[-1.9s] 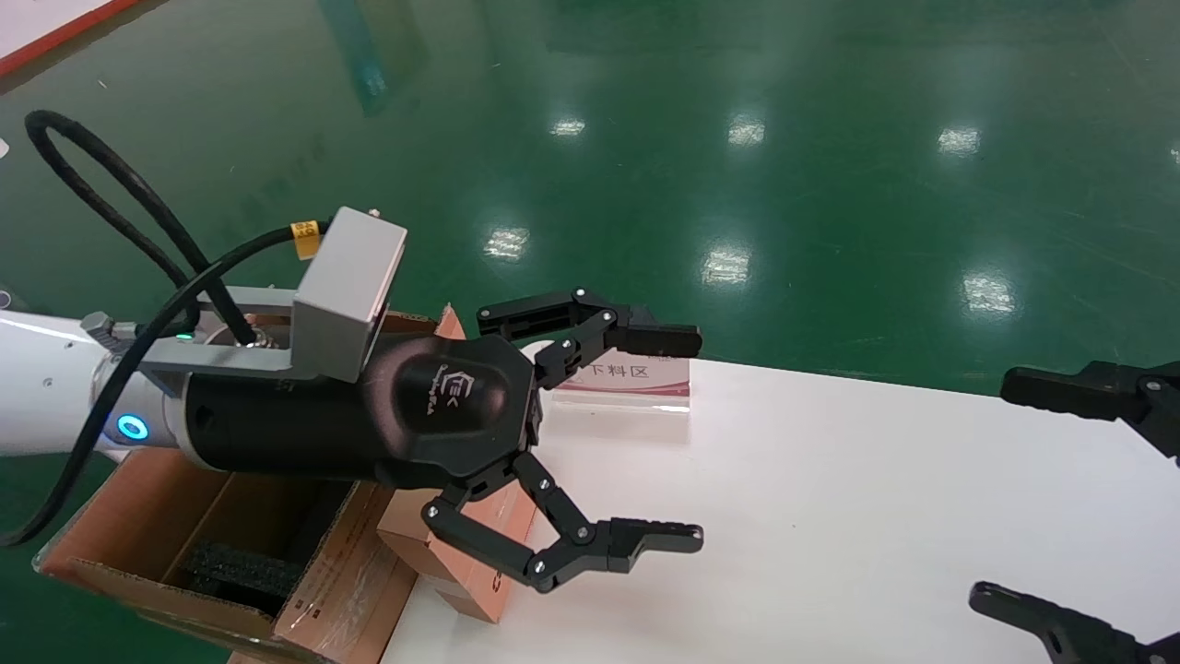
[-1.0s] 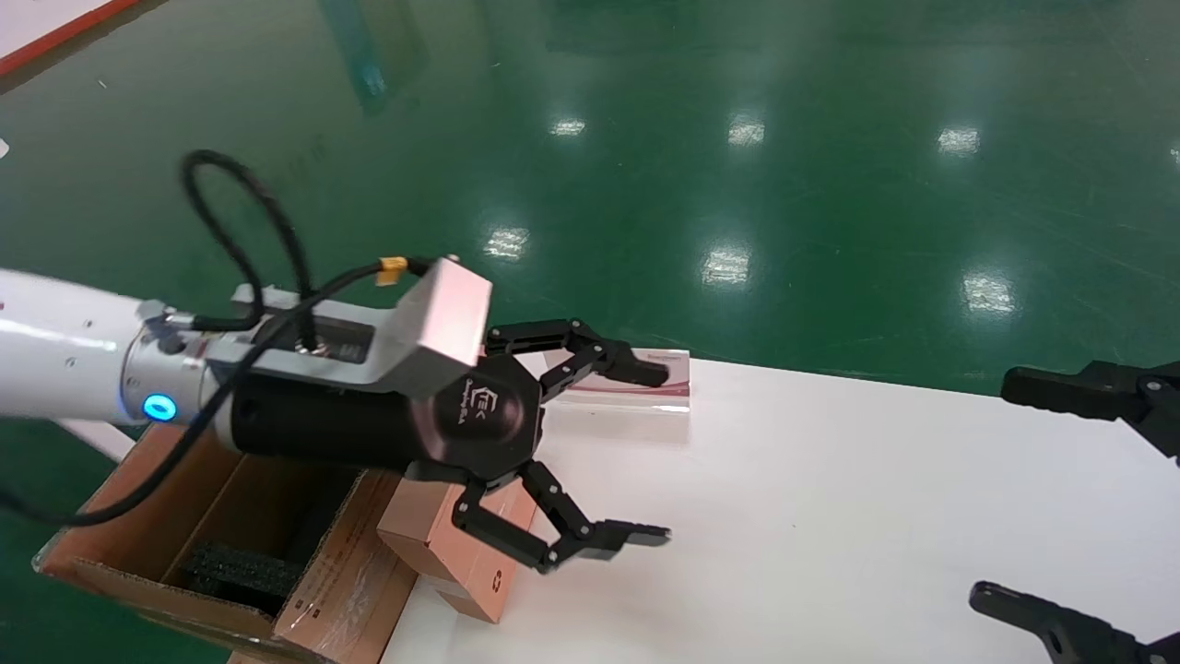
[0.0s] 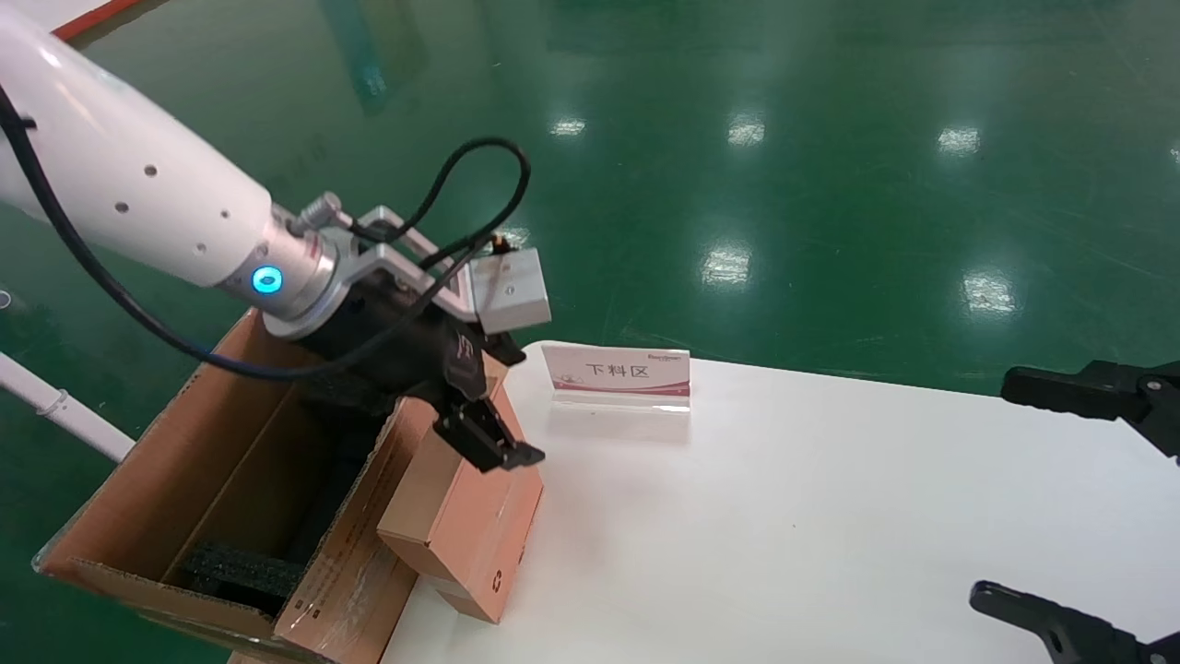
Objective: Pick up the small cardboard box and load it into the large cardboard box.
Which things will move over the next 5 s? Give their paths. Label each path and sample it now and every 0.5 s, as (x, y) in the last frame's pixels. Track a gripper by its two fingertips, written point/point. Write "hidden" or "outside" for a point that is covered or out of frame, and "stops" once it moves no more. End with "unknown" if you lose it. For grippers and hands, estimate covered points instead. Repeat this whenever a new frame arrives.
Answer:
small cardboard box: (465, 494) (465, 494) (465, 494) (465, 494) (463, 494) (461, 494) (458, 494) (459, 493) (471, 491) (492, 296) (323, 167)
robot's left gripper: (552, 461)/(546, 376) (510, 462)/(496, 382) (485, 480)/(467, 404) (478, 497)/(458, 422) (475, 509)/(456, 435) (475, 510)/(455, 436) (474, 508)/(457, 440) (474, 498)/(462, 453) (487, 480)/(477, 451) (509, 307)/(494, 285) (341, 139)/(322, 119)

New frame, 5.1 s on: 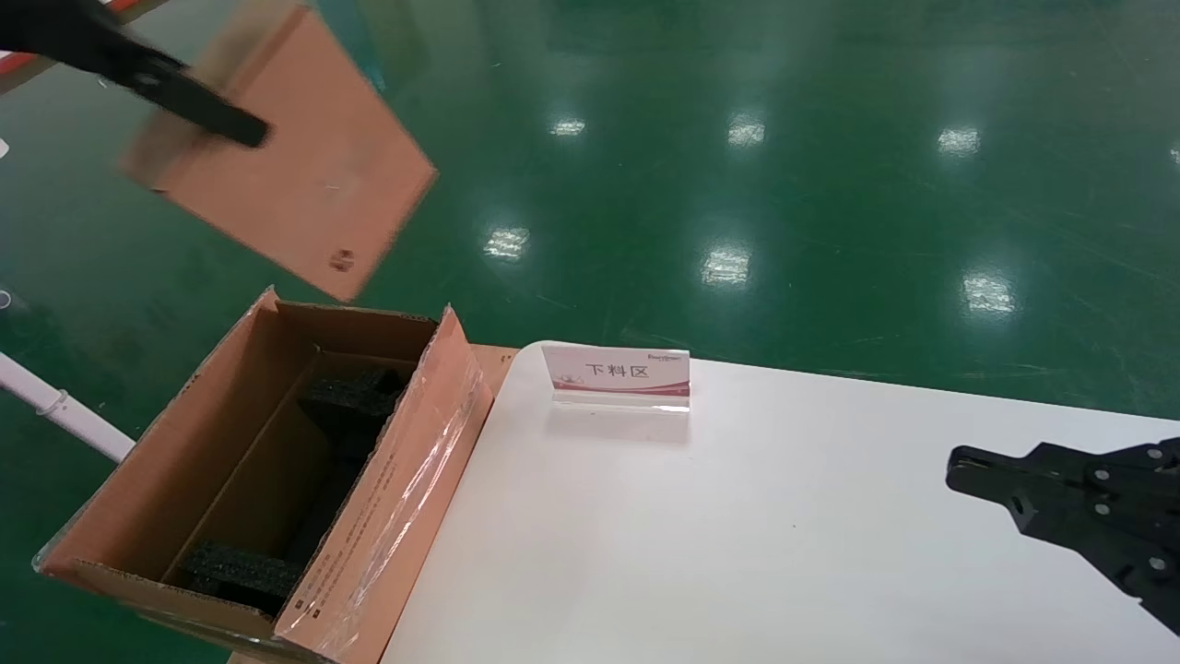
small cardboard box: (280, 148) (162, 251) (162, 386) (186, 411) (210, 437) (183, 409) (183, 406) (184, 408) (194, 417) (199, 430) (204, 433)
robot's left gripper: (299, 134)/(278, 113) (186, 225)/(165, 203) (193, 344)/(173, 327) (224, 379)/(203, 365) (232, 404)/(212, 392) (215, 392)/(193, 379) (210, 387)/(188, 374) (211, 392)/(189, 379) (219, 405)/(197, 392) (225, 417)/(203, 404) (227, 423)/(206, 411)

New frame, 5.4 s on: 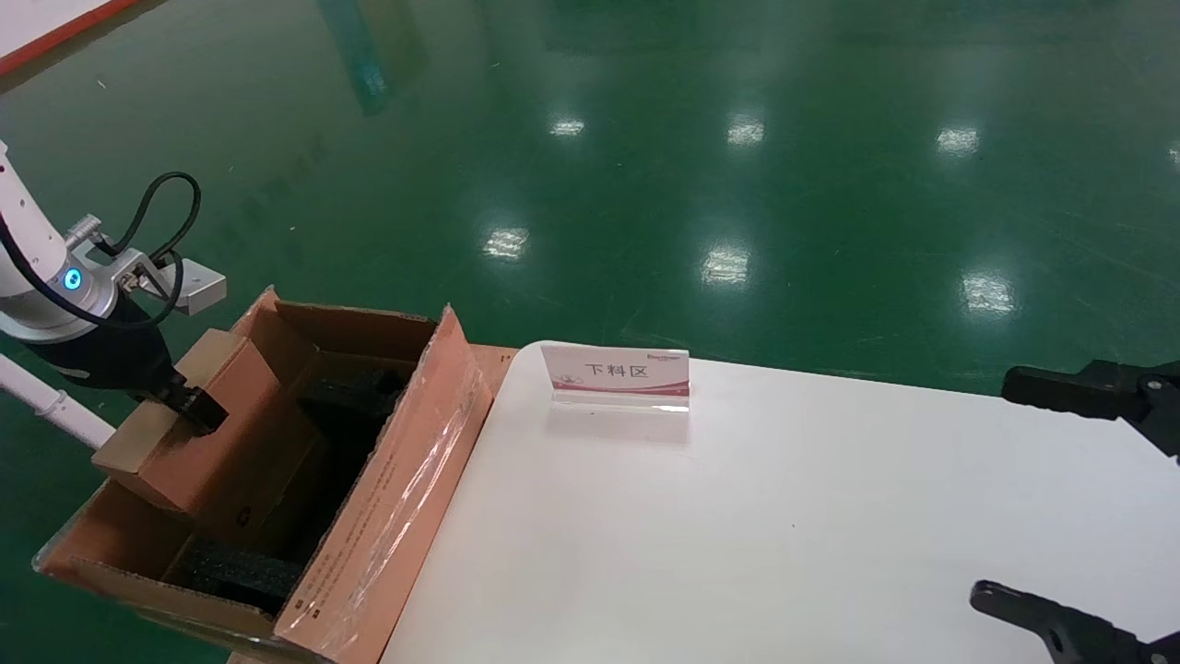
small cardboard box: (208, 435) (265, 488) (299, 520) stops
robot's left gripper: (228, 424)/(204, 410) (236, 424)/(198, 400) (337, 354)/(290, 318) (446, 309)/(404, 259) (547, 352)/(516, 285) (662, 434)/(644, 339) (740, 510)/(734, 376) (734, 551)/(739, 377) (695, 555)/(701, 367) (703, 556)/(709, 369) (705, 555)/(711, 370)

